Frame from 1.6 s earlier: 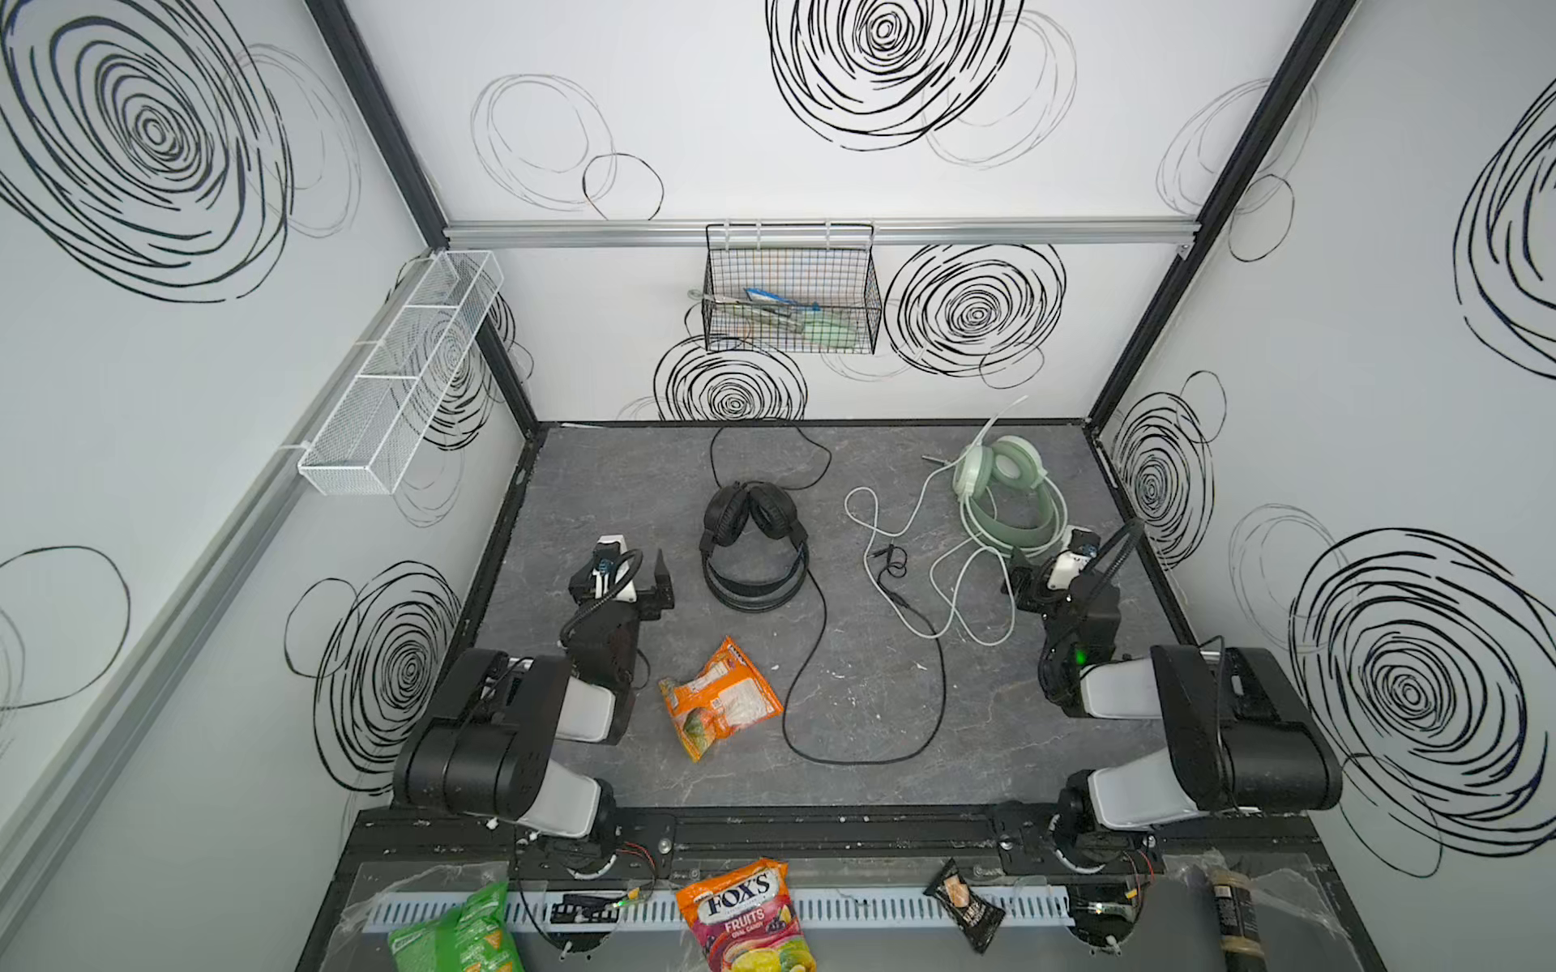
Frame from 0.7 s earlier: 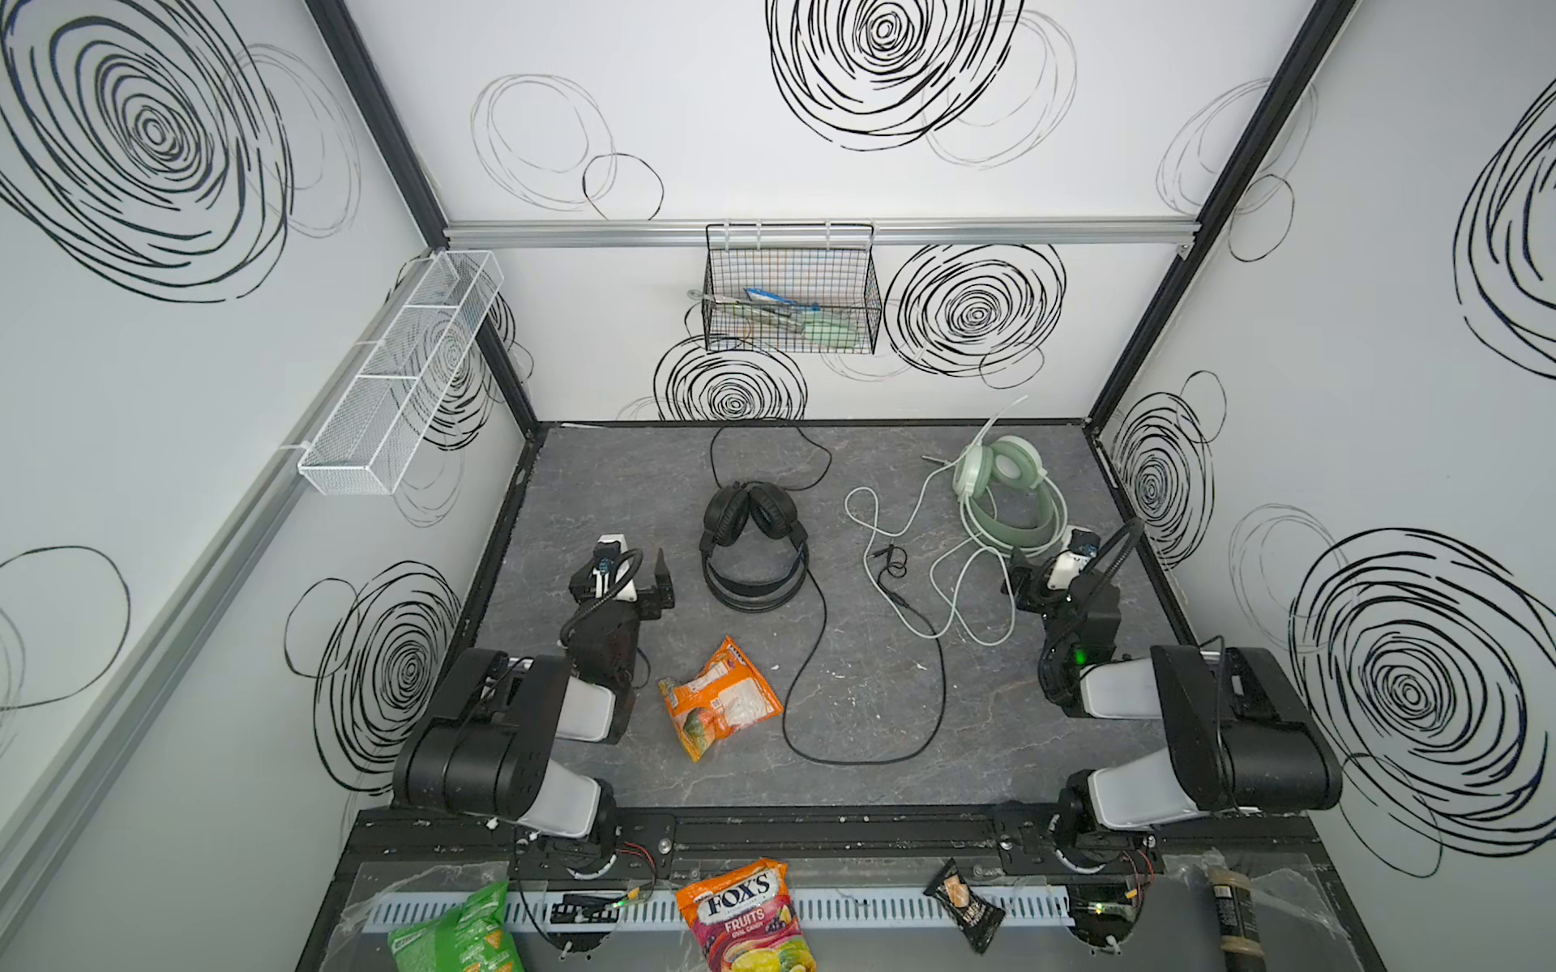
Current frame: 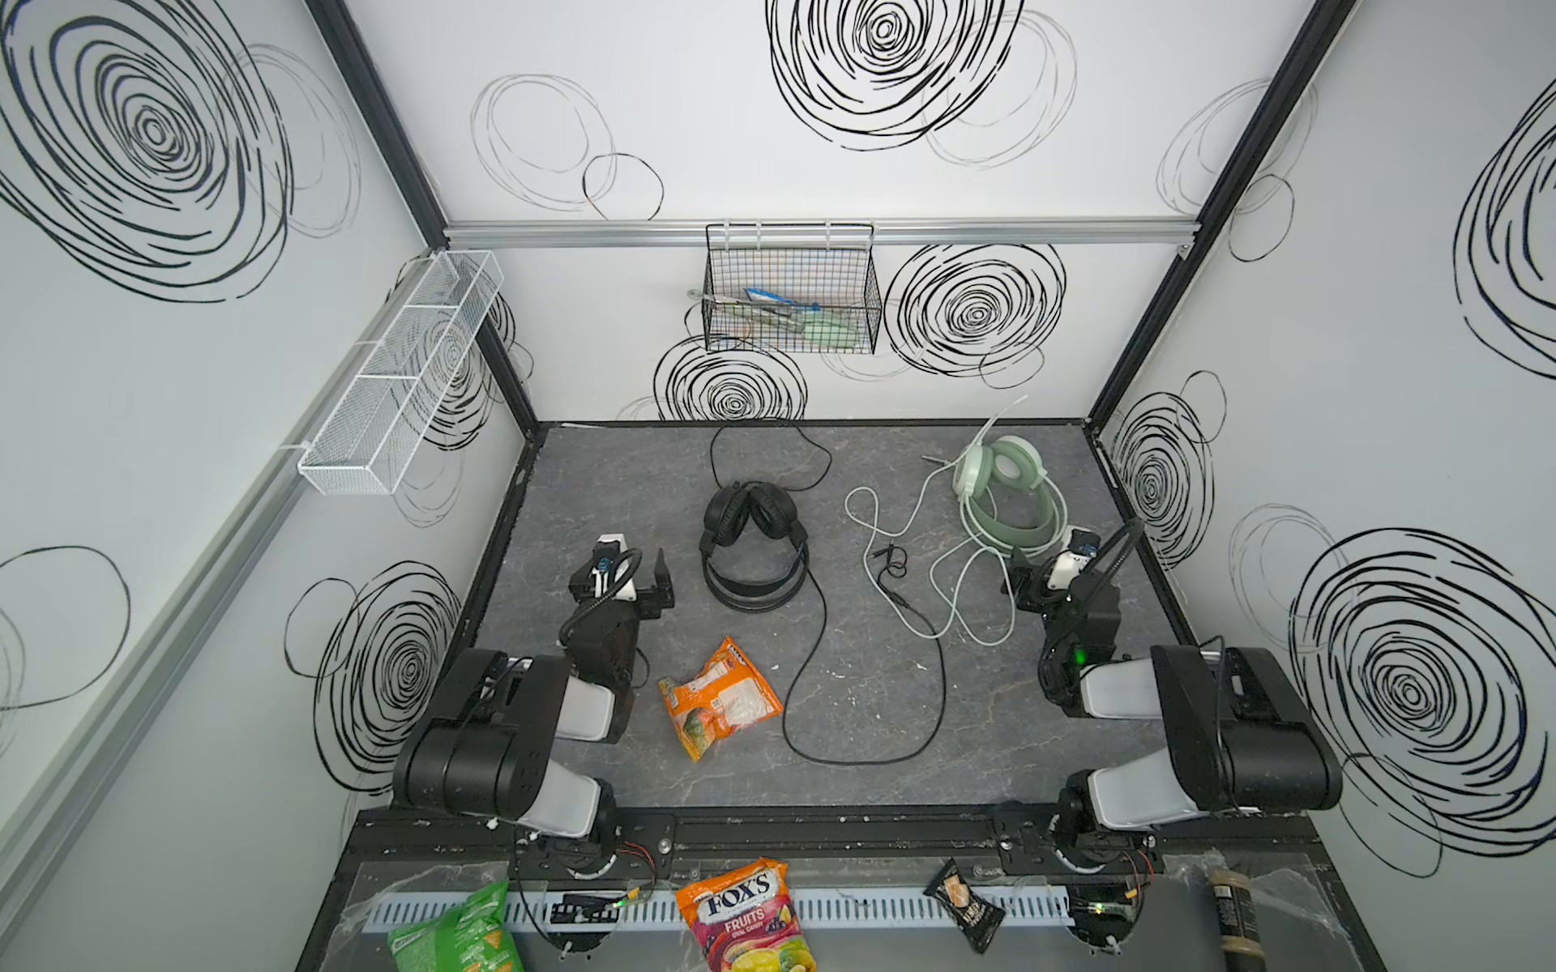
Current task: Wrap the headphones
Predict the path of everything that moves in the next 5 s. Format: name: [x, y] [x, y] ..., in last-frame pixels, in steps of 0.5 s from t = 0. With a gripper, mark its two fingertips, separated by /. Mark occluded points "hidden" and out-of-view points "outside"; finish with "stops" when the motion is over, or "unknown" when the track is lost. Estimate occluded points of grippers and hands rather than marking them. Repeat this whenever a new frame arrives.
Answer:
black wired headphones: [754, 544] [754, 544] [754, 544] [754, 544] [754, 544] [754, 544] [795, 525] [839, 532] stops
robot's left gripper: [602, 555]/[662, 553] [575, 528]/[635, 510] [667, 555]/[721, 541] [697, 578]/[747, 557] [706, 580]/[753, 555] [712, 589]/[751, 566] [746, 556]/[765, 550] [781, 535]/[793, 537] [728, 539]/[781, 536] [749, 565]/[800, 547] [770, 566]/[799, 558]
robot's right gripper: [1016, 549]/[1074, 560] [1024, 535]/[1085, 548] [980, 512]/[1042, 517] [915, 538]/[968, 527] [904, 543]/[957, 527] [910, 535]/[964, 520] [920, 530]/[977, 519] [930, 527]/[989, 519] stops

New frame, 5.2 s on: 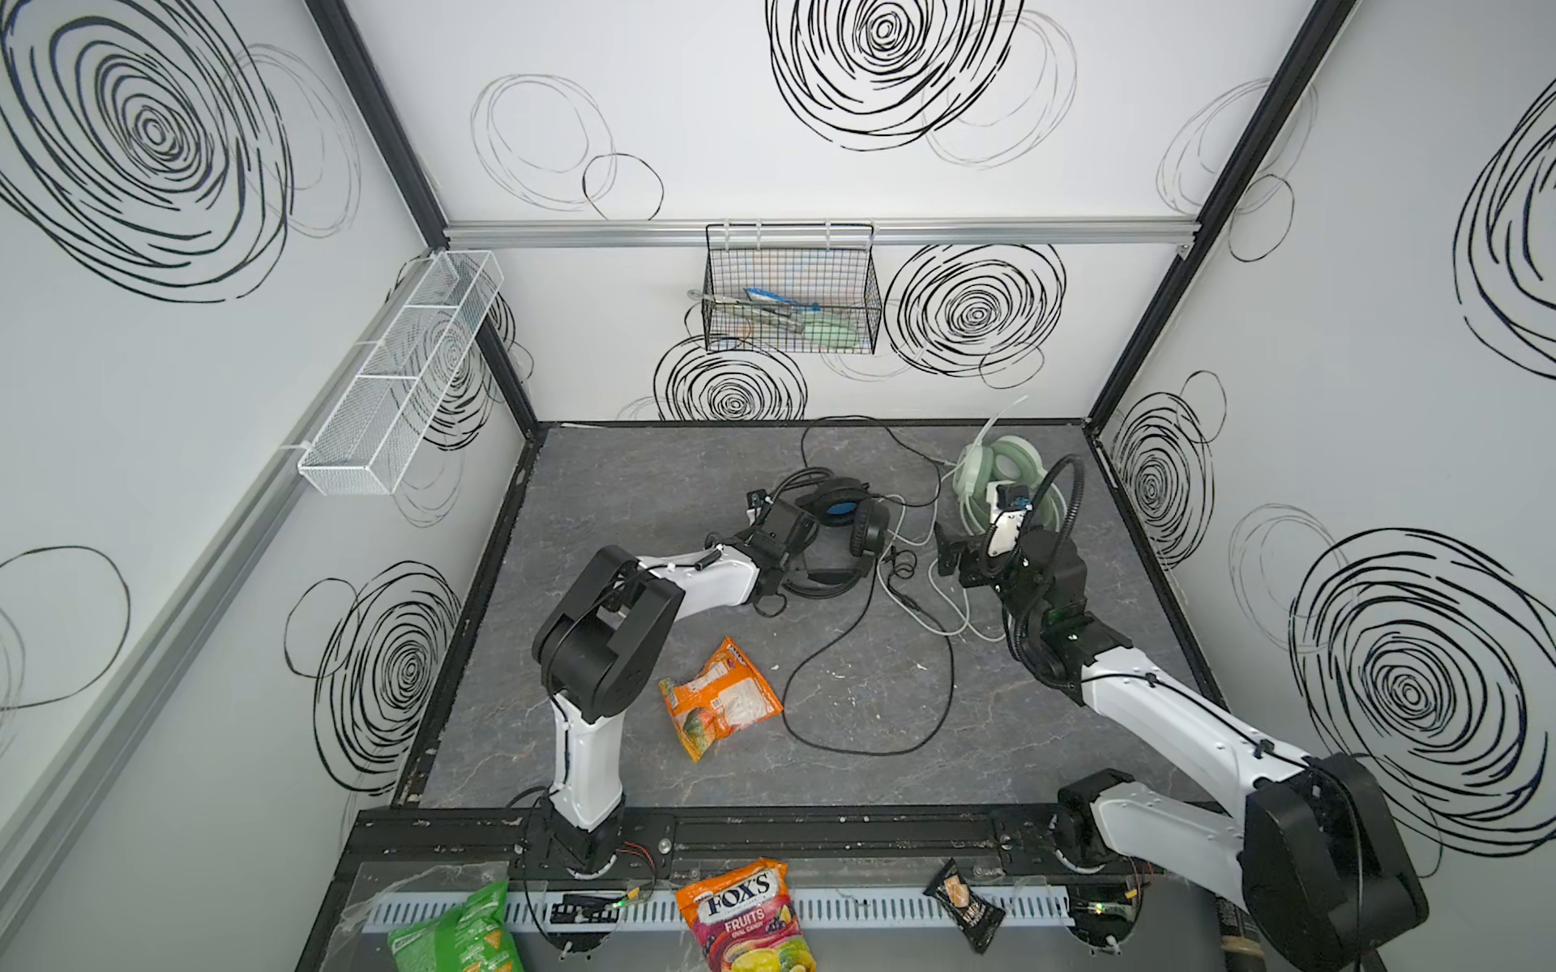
black wired headphones: [829, 535] [807, 535] [800, 535] [802, 534] [811, 535] [814, 540] [805, 532] [813, 514] [822, 513] [808, 525] [795, 515]
robot's left gripper: [770, 561]/[785, 558] [744, 540]/[750, 540] [715, 545]/[767, 538] [736, 564]/[782, 552] [747, 557]/[768, 552] [748, 551]/[753, 551] [742, 529]/[746, 529] [738, 473]/[742, 474] [757, 465]/[762, 467] [721, 484]/[726, 486] [705, 462]/[710, 464]
robot's right gripper: [937, 523]/[996, 516] [940, 524]/[998, 517] [940, 524]/[998, 516] [938, 523]/[996, 516] [938, 523]/[996, 516] [936, 524]/[994, 516] [936, 524]/[994, 516] [933, 526]/[991, 517] [926, 528]/[981, 515] [915, 537]/[962, 509] [886, 612]/[916, 556]

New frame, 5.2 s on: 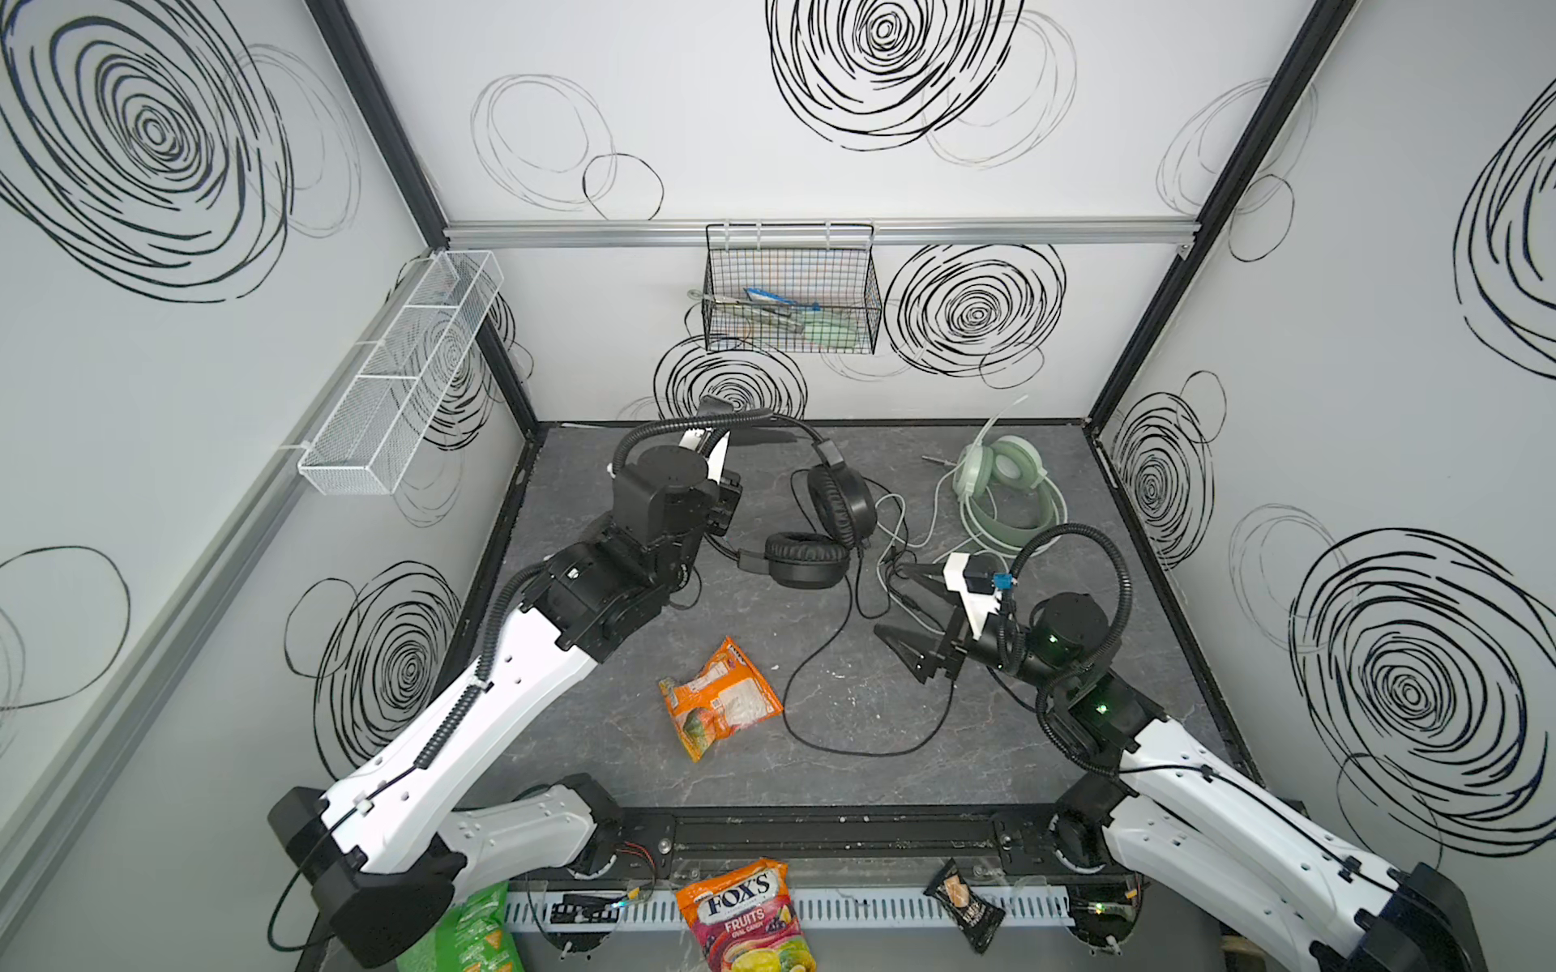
black wired headphones: [793, 505] [802, 496] [810, 493] [788, 471] [800, 476] [794, 453] [776, 426] [756, 410] [744, 409] [722, 439] [708, 488]
robot's left gripper: [704, 447]/[709, 449] [708, 432]/[714, 434] [715, 428]/[721, 430] [693, 419]/[698, 420] [705, 421]/[710, 422] [698, 392]/[703, 394] [666, 366]/[672, 367] [650, 357]/[656, 358] [641, 355]/[646, 356] [615, 401]/[620, 401] [608, 477]/[613, 477]
robot's right gripper: [876, 627]/[904, 570] [857, 630]/[880, 575] [850, 615]/[864, 583] [853, 616]/[862, 595] [842, 620]/[857, 591] [841, 617]/[858, 586] [845, 608]/[857, 587] [845, 606]/[855, 591] [850, 599]/[851, 598] [880, 580]/[881, 579] [912, 546]/[914, 545]

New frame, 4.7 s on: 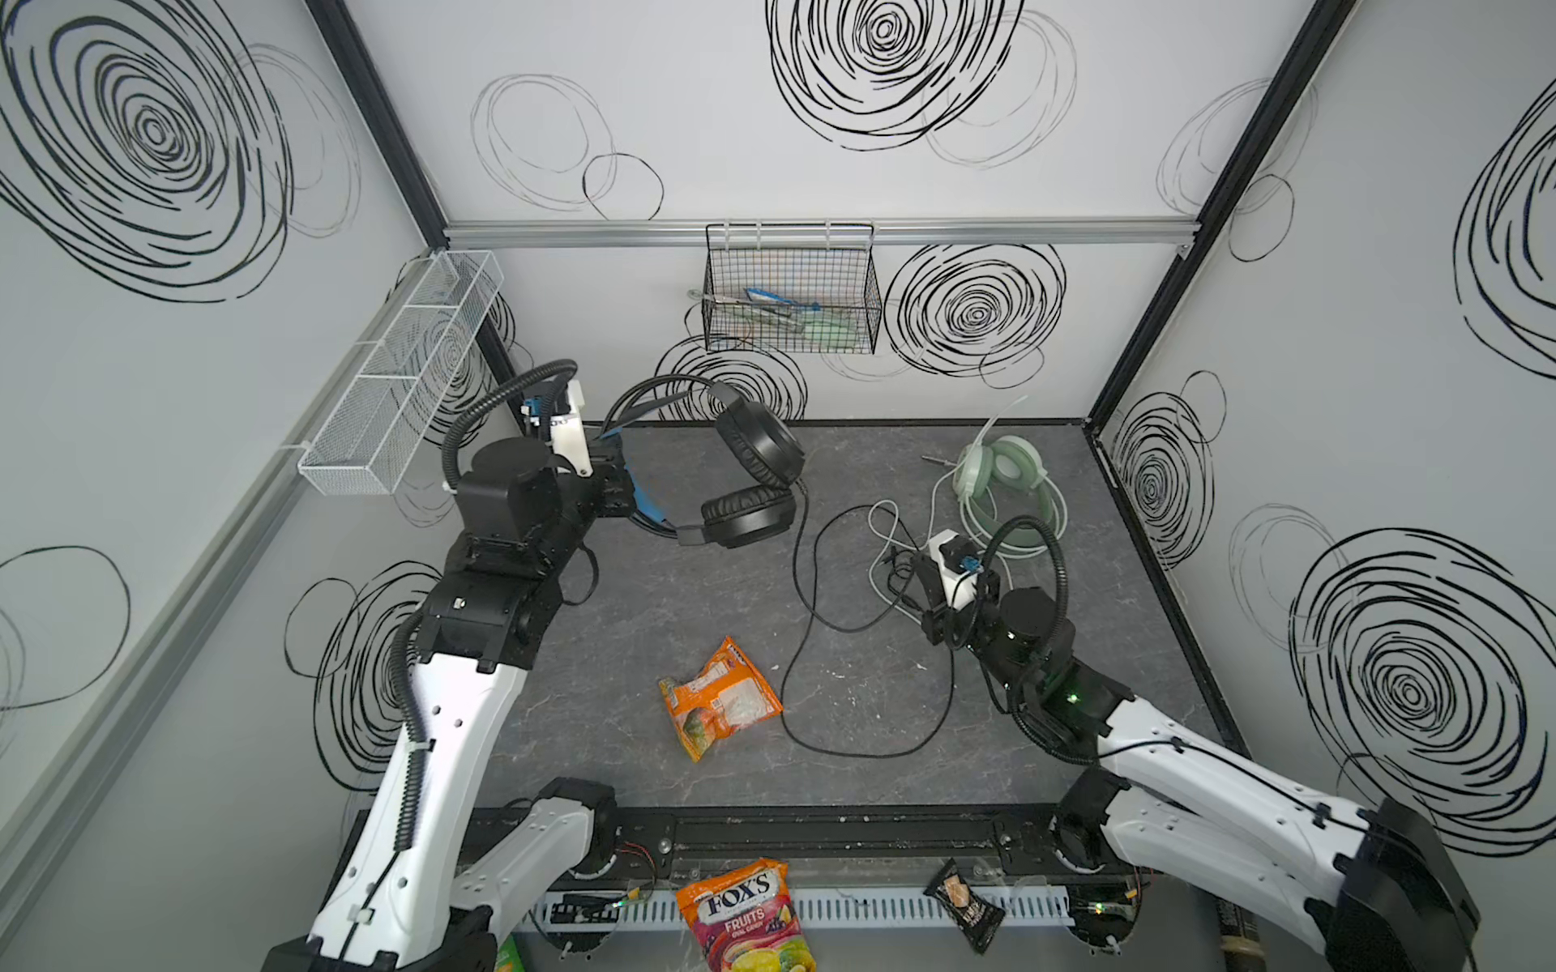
black wired headphones: [712, 462] [704, 506] [748, 584] [793, 658] [800, 692] [801, 696] [807, 690] [818, 664] [821, 641] [818, 614] [817, 584]
robot's left gripper: [614, 439]/[620, 439] [607, 492]/[612, 492] [689, 526]/[694, 528] [742, 579]/[746, 582] [743, 595]/[746, 599] [750, 601]/[753, 605] [753, 579]/[756, 582] [755, 548]/[758, 552] [754, 522]/[757, 525] [742, 498]/[745, 500] [741, 478]/[744, 480]
robot's right gripper: [913, 559]/[914, 558] [869, 562]/[871, 561] [838, 530]/[839, 528] [839, 519]/[841, 518] [858, 509]/[859, 508] [870, 514]/[872, 512] [849, 559]/[862, 541] [822, 592]/[840, 560] stops

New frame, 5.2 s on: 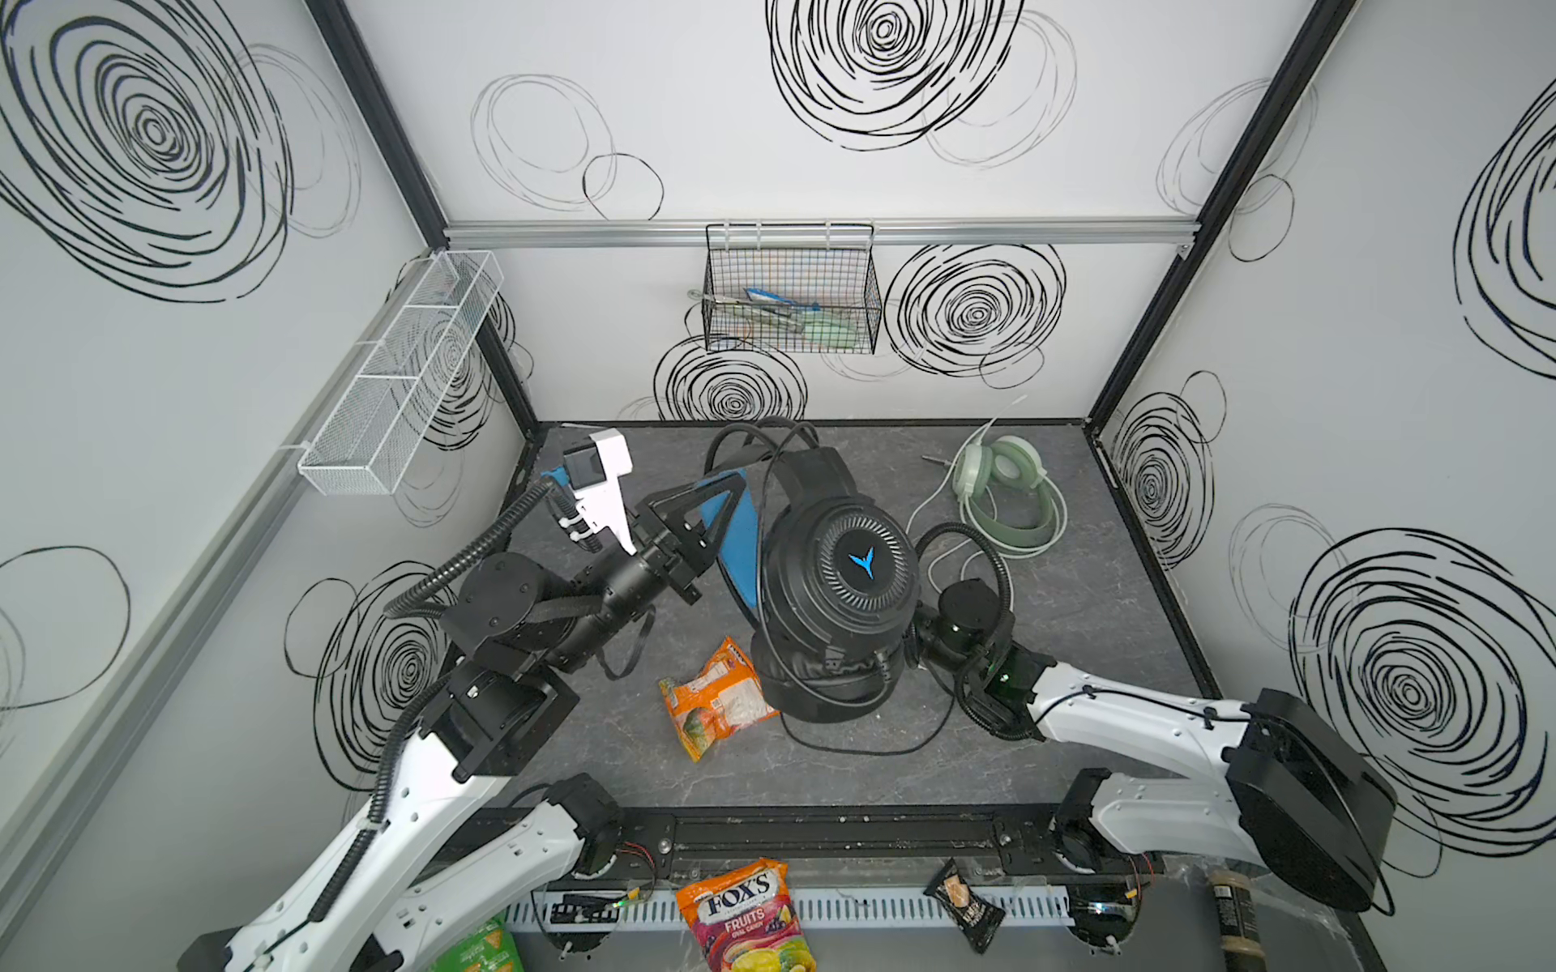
black wired headphones: [817, 576] [815, 560] [809, 531] [799, 457] [778, 409] [776, 421] [780, 447] [785, 450] [784, 444] [769, 434] [756, 411]
robot's left gripper: [738, 474]/[741, 476] [742, 465]/[744, 466] [734, 449]/[737, 450] [712, 406]/[715, 406] [675, 389]/[680, 388] [671, 416]/[677, 415] [683, 436]/[688, 435] [709, 446]/[714, 446] [687, 431]/[691, 429] [691, 440]/[695, 439] [679, 414]/[682, 412]
robot's right gripper: [820, 587]/[830, 571] [817, 589]/[828, 572] [822, 588]/[822, 587] [815, 613]/[816, 611] [773, 674]/[774, 672] [766, 693]/[767, 691] [768, 701]/[768, 699] [772, 722]/[772, 719] [758, 753]/[759, 751] [728, 787]/[729, 784] [752, 764]/[753, 762]

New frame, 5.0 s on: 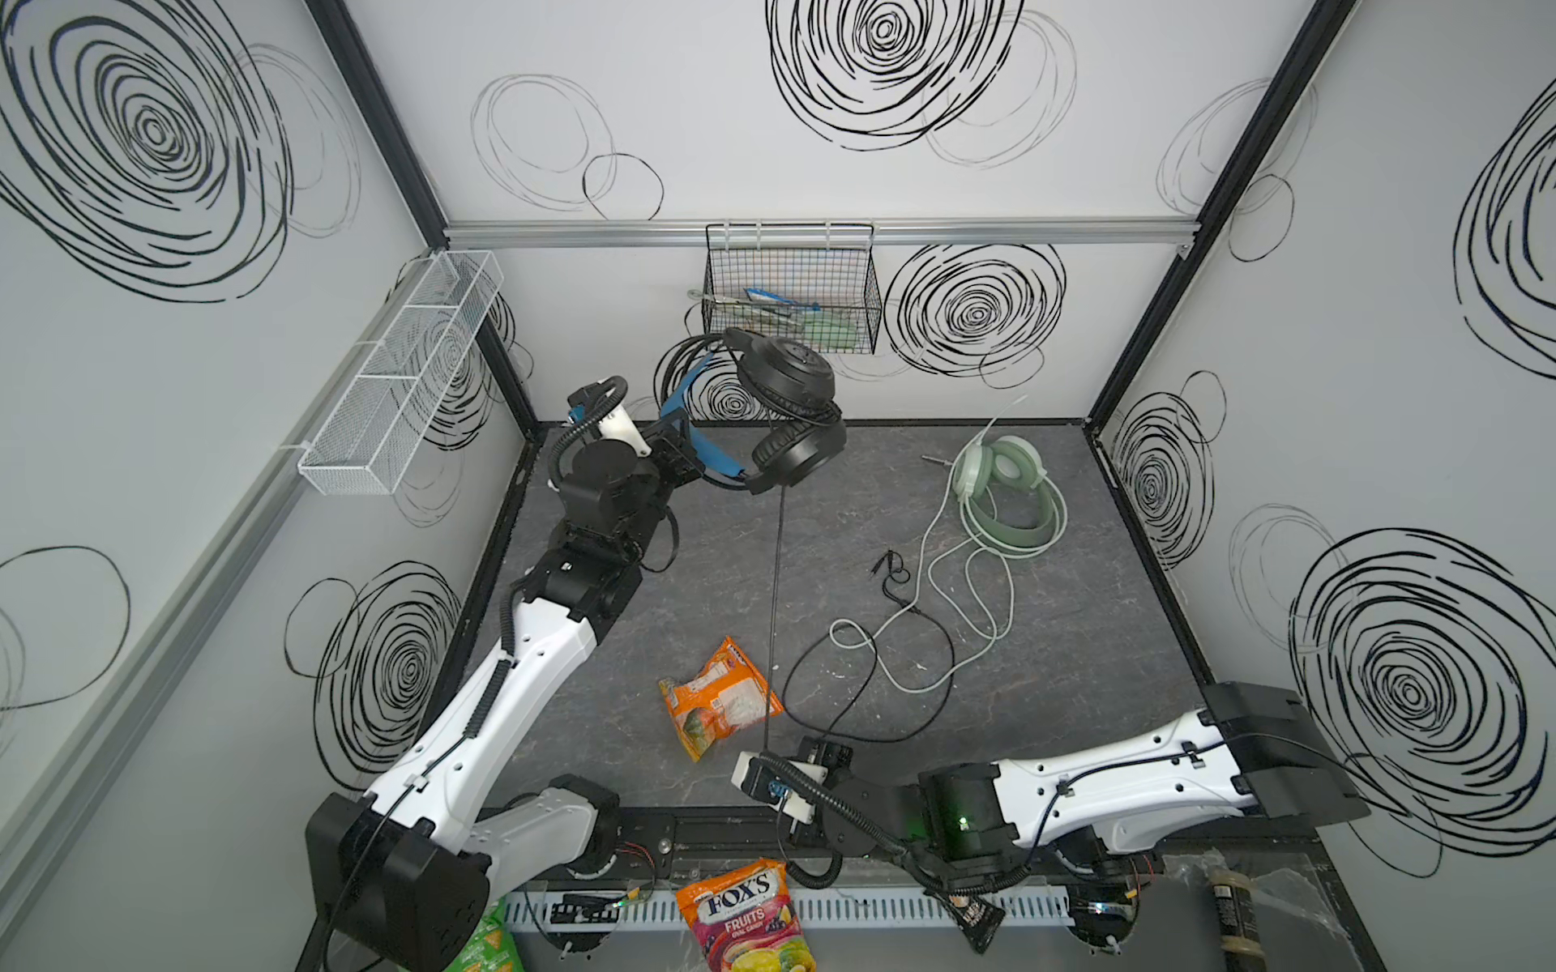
black wired headphones: [756, 411] [749, 401] [742, 394] [759, 415] [776, 445] [792, 473] [797, 510] [792, 566] [790, 594] [790, 614] [790, 634]
robot's left gripper: [679, 414]/[682, 412] [672, 413]/[675, 411] [671, 411]/[674, 408] [665, 413]/[669, 412] [683, 423]/[687, 422] [700, 438]/[705, 439] [712, 471]/[717, 472] [726, 498]/[730, 500] [721, 533]/[725, 535] [711, 548]/[716, 550] [711, 553]/[716, 556]
robot's right gripper: [752, 764]/[753, 762] [782, 743]/[783, 740] [782, 727]/[783, 725] [762, 754]/[763, 752] [775, 724]/[775, 722] [808, 637]/[809, 634] [870, 558]/[871, 556] [887, 531]/[889, 529] [891, 522]/[893, 520] stops

